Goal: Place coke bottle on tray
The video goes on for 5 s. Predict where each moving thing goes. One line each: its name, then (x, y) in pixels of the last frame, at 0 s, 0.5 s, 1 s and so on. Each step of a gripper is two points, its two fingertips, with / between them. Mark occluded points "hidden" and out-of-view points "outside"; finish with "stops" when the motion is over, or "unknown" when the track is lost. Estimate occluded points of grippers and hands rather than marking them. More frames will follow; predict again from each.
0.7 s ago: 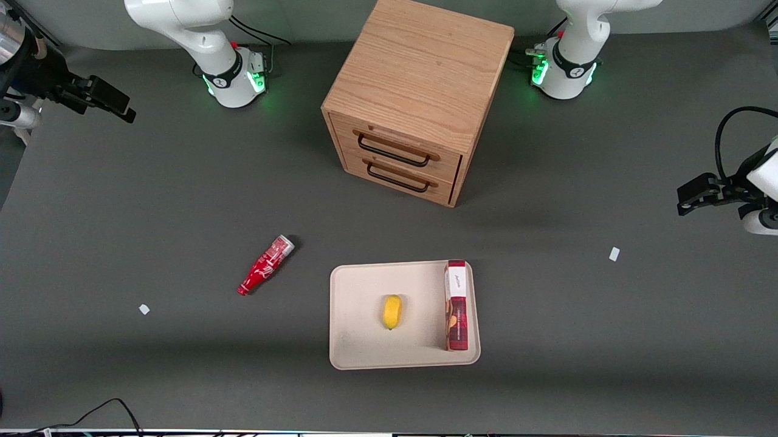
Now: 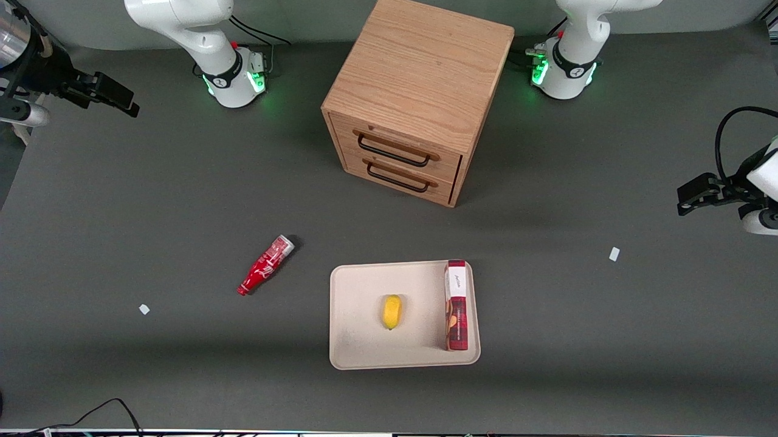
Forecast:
red coke bottle: (267, 263) (267, 263) (267, 263) (267, 263) (267, 263) (267, 263) (267, 264) (276, 267) (295, 273) (314, 279) (334, 295)
gripper: (91, 105)/(136, 113) (94, 106)/(139, 113) (168, 160)/(204, 176) (234, 217)/(260, 239) (250, 240)/(272, 262) (257, 249)/(277, 270) (267, 255)/(280, 266) (247, 249)/(263, 260) (221, 232)/(242, 238) (311, 275)/(331, 278) (335, 292)/(352, 296)

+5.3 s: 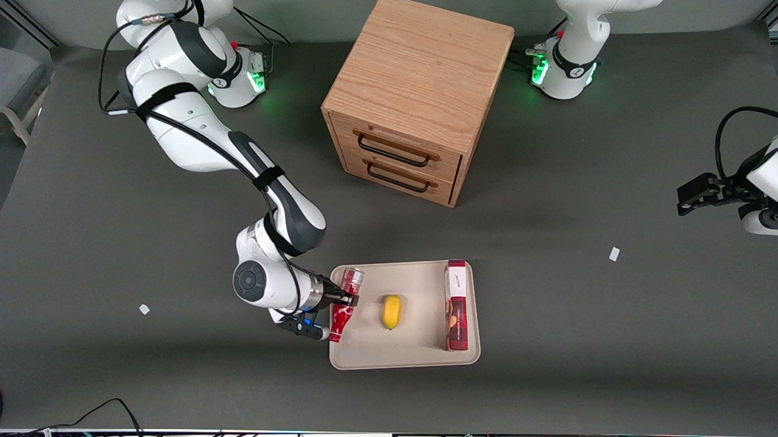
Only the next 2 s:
red coke bottle: (345, 303) (346, 303) (348, 303) (359, 305) (372, 309)
gripper: (340, 295)/(356, 299) (334, 294)/(361, 302) (328, 298)/(358, 305) (242, 251)/(282, 259) (110, 180)/(157, 192)

